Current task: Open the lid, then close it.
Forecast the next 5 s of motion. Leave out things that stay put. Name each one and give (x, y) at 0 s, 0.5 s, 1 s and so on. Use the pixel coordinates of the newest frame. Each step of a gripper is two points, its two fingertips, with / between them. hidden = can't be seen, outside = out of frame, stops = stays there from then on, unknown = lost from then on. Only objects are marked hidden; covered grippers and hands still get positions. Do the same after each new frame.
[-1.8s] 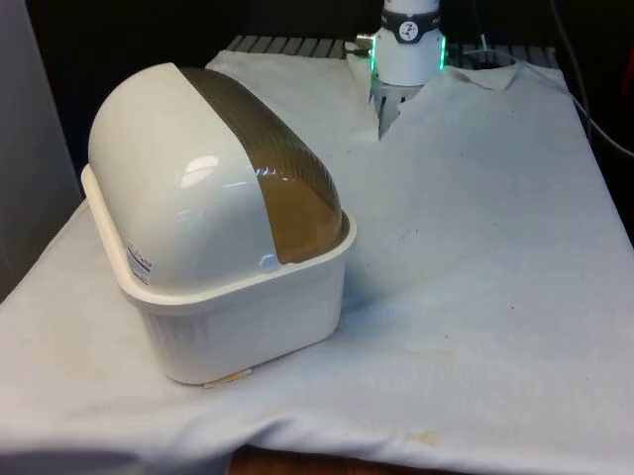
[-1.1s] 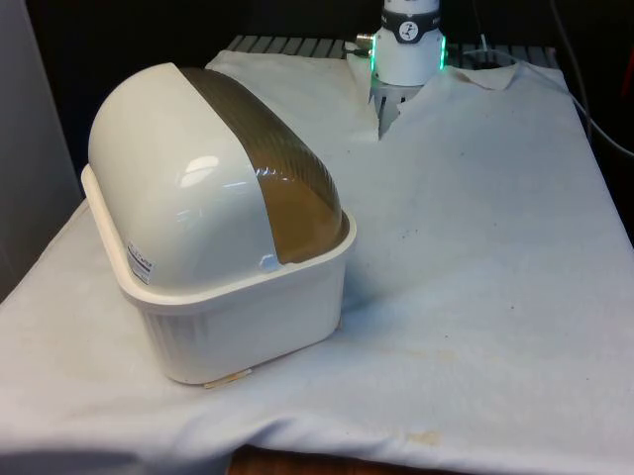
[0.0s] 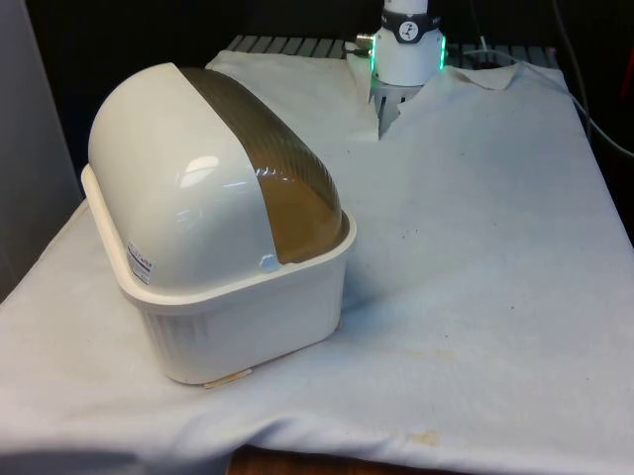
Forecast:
black robot gripper: (431, 15)/(439, 16) (438, 39)/(446, 40) (444, 62)/(453, 64) (437, 77)/(446, 79) (431, 91)/(440, 93) (424, 105)/(433, 107) (417, 116)/(426, 118) (409, 127)/(418, 129) (397, 134)/(406, 137) (386, 140)/(394, 143) (375, 142)/(383, 146)

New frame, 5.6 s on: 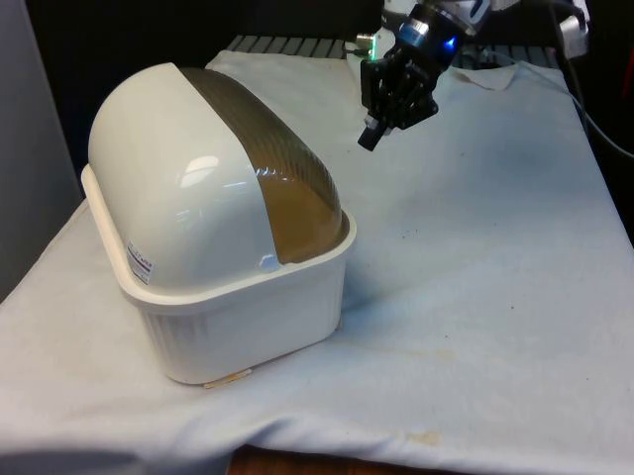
black robot gripper: (362, 144)/(369, 149) (357, 147)/(364, 153) (350, 152)/(357, 158) (338, 159)/(345, 166) (326, 167)/(332, 175) (318, 165)/(324, 173) (314, 164)/(320, 172) (312, 165)/(317, 173) (310, 165)/(316, 173) (308, 163)/(314, 171) (303, 158)/(308, 165)

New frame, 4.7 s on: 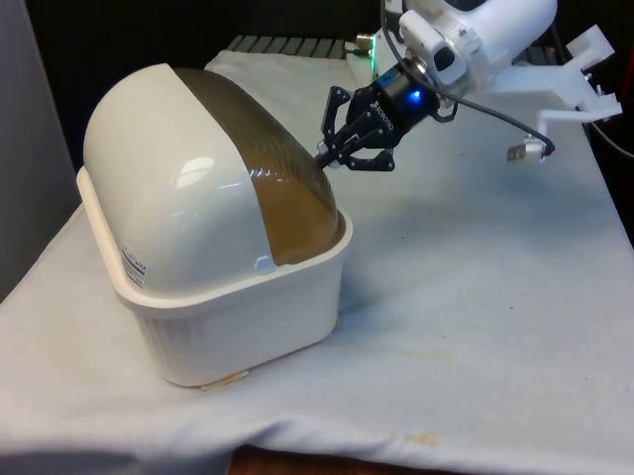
brown translucent lid: (270, 167) (266, 166) (260, 162) (254, 157) (249, 154) (244, 152) (239, 151) (236, 150) (232, 150) stops
black robot gripper: (306, 162)/(312, 170) (300, 154)/(305, 162) (283, 133)/(288, 141) (265, 112)/(270, 120) (253, 96)/(258, 104) (244, 82)/(250, 91) (241, 77)/(247, 86) (242, 83)/(249, 92) (233, 79)/(240, 89) (227, 73)/(235, 84) (224, 69)/(232, 80)

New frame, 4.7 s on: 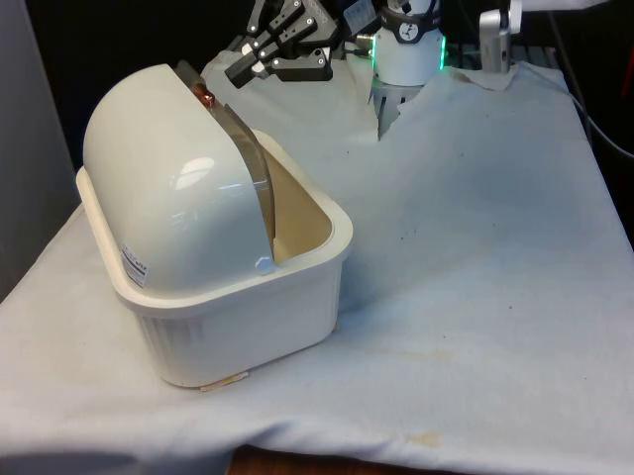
black robot gripper: (227, 74)/(235, 85) (222, 66)/(230, 77) (219, 62)/(227, 73) (216, 58)/(224, 68) (210, 54)/(218, 64) (190, 52)/(199, 61) (174, 51)/(183, 60) (173, 56)/(182, 64) (171, 60)/(182, 67) (171, 64)/(182, 70) (174, 68)/(185, 75)

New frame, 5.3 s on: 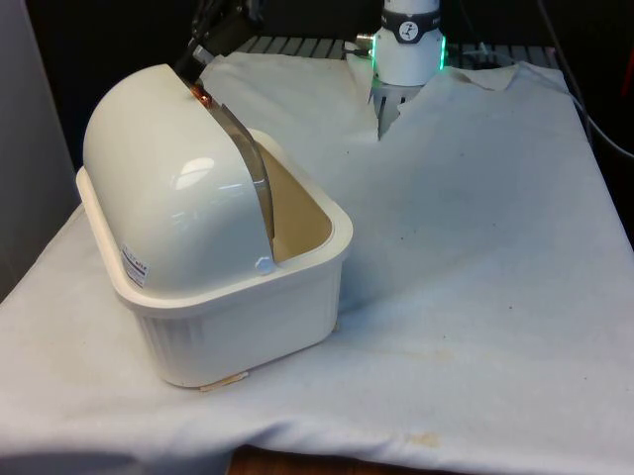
brown translucent lid: (228, 150) (228, 150) (231, 151) (240, 153) (250, 155) (259, 158) (270, 164) (274, 167) stops
black robot gripper: (176, 72)/(187, 79) (182, 82)/(193, 87) (187, 90)/(198, 96) (202, 96)/(214, 103) (225, 101)/(236, 108) (249, 110)/(260, 115) (276, 114)/(287, 118) (305, 113)/(316, 117) (333, 113)/(344, 116) (348, 117)/(358, 119) (352, 119)/(362, 121)

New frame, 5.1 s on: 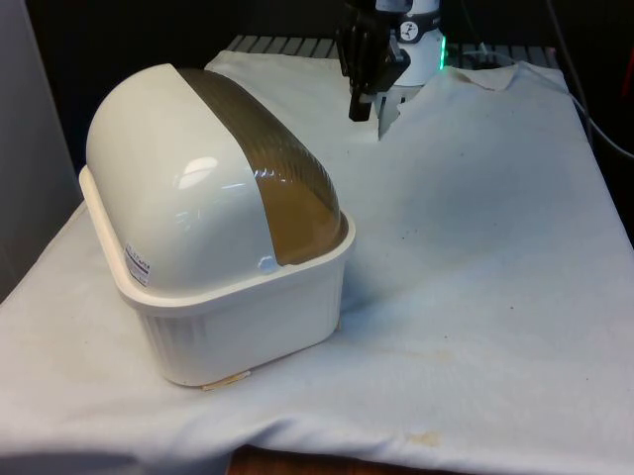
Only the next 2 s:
black robot gripper: (353, 119)/(363, 121) (355, 120)/(365, 122) (357, 123)/(367, 125) (358, 128)/(368, 130) (360, 134)/(370, 136)

